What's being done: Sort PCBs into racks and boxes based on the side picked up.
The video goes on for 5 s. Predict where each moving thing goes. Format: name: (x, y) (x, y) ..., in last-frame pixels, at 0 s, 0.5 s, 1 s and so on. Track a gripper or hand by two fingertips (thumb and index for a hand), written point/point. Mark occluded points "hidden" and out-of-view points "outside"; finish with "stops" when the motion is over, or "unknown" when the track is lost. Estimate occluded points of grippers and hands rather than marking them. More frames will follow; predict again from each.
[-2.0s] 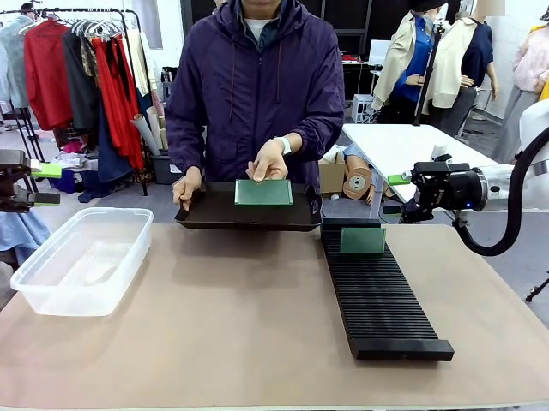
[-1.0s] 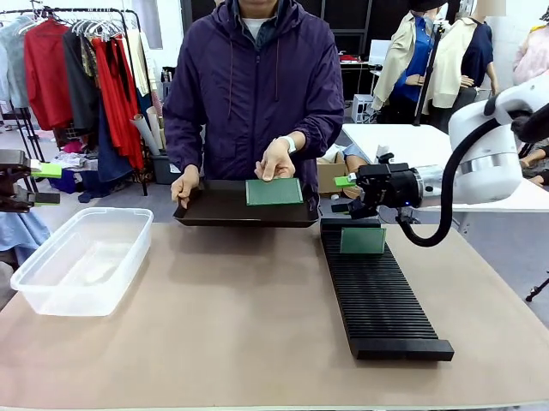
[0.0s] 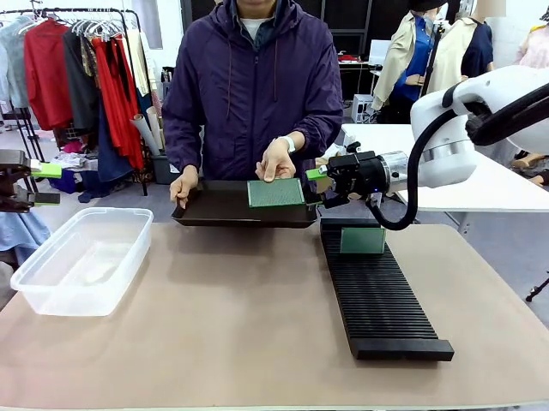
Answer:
dark brown tray: (245, 204) (245, 204) (244, 205) (244, 205) (244, 205) (244, 205) (244, 205) (242, 205) (237, 204) stops
hand on the left: (180, 196)/(184, 207) (180, 197)/(183, 208) (179, 197)/(183, 208) (179, 197)/(183, 208) (179, 197)/(183, 208) (179, 197)/(183, 208) (179, 197)/(183, 208) (177, 196)/(180, 207) (172, 194)/(175, 205) (169, 194)/(172, 205) (167, 194)/(170, 205)
hand on the right: (269, 180)/(277, 182) (267, 179)/(277, 182) (267, 179)/(276, 181) (266, 178)/(275, 180) (265, 177)/(275, 179) (265, 177)/(274, 179) (265, 177)/(274, 180) (280, 181)/(287, 190) (299, 187)/(303, 205) (299, 191)/(301, 208) (301, 194)/(300, 212)
robot's right gripper: (305, 201)/(307, 176) (294, 196)/(296, 171) (288, 195)/(289, 171) (284, 190)/(284, 176) (279, 187)/(279, 186) stops

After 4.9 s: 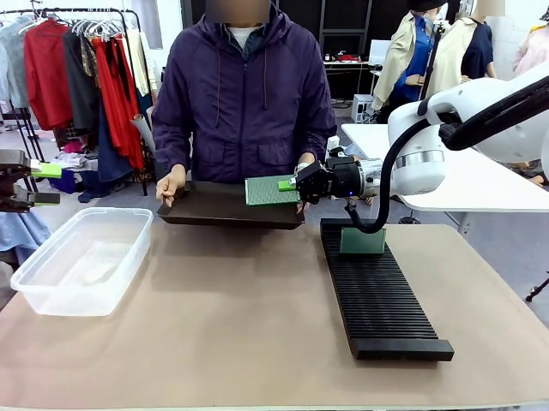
green circuit board: (273, 190) (289, 184) (305, 178) (345, 192) (370, 218) (386, 241) (385, 253) (380, 260) (379, 267) stops
dark brown tray: (232, 205) (237, 204) (241, 204) (244, 204) (245, 205) (246, 204) (245, 204) stops
hand on the left: (166, 194)/(169, 205) (171, 193)/(174, 204) (177, 191)/(179, 203) (180, 190)/(184, 203) (181, 190)/(184, 203) (182, 191)/(185, 203) (180, 190)/(184, 202) stops
hand on the right: (299, 193)/(299, 212) (307, 198)/(304, 212) (315, 202)/(308, 212) (317, 202)/(311, 213) (320, 202)/(312, 212) (321, 201)/(313, 212) (319, 201)/(311, 211) (317, 200)/(309, 210) stops
robot's right gripper: (278, 188)/(278, 187) (281, 189)/(281, 189) (314, 175)/(314, 175) (351, 190)/(351, 189) (376, 216)/(377, 216) (396, 239)/(397, 239) (390, 252)/(390, 252) (386, 258)/(386, 259) (385, 265)/(385, 265) stops

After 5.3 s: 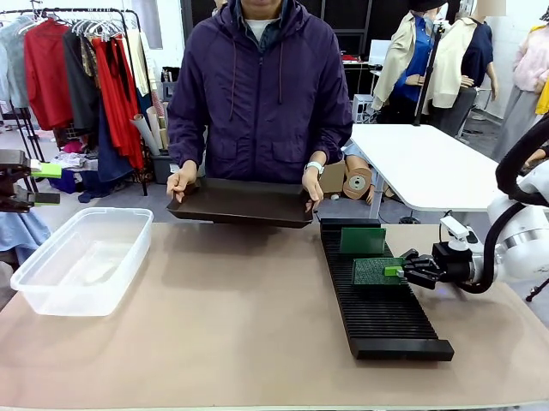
robot's right gripper: (384, 270)/(384, 270) (383, 270)/(384, 271) (384, 270)/(384, 271) (384, 270)/(384, 271) (381, 261)/(384, 268) (382, 249)/(389, 264) stops

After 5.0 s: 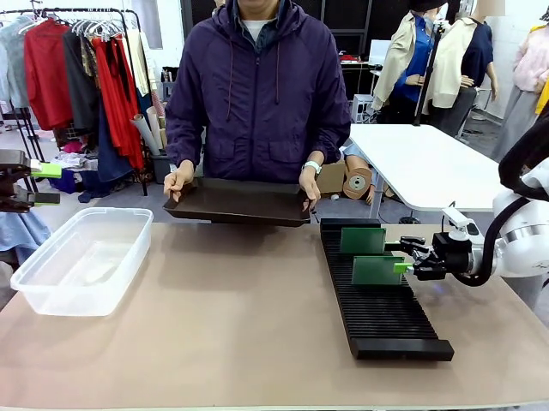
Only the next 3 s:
dark brown tray: (238, 202) (240, 203) (241, 203) (242, 204) (244, 205) (248, 206) (250, 205)
hand on the right: (311, 198)/(305, 209) (313, 199)/(306, 210) (315, 200)/(307, 211) (317, 201)/(309, 212) (320, 203)/(312, 214) (323, 205)/(315, 215) (324, 202)/(317, 213)
robot's right gripper: (384, 248)/(393, 266) (383, 245)/(394, 263) (380, 228)/(391, 239) (379, 223)/(388, 215) (387, 223)/(395, 199) (392, 209)/(401, 180) (393, 209)/(402, 179)

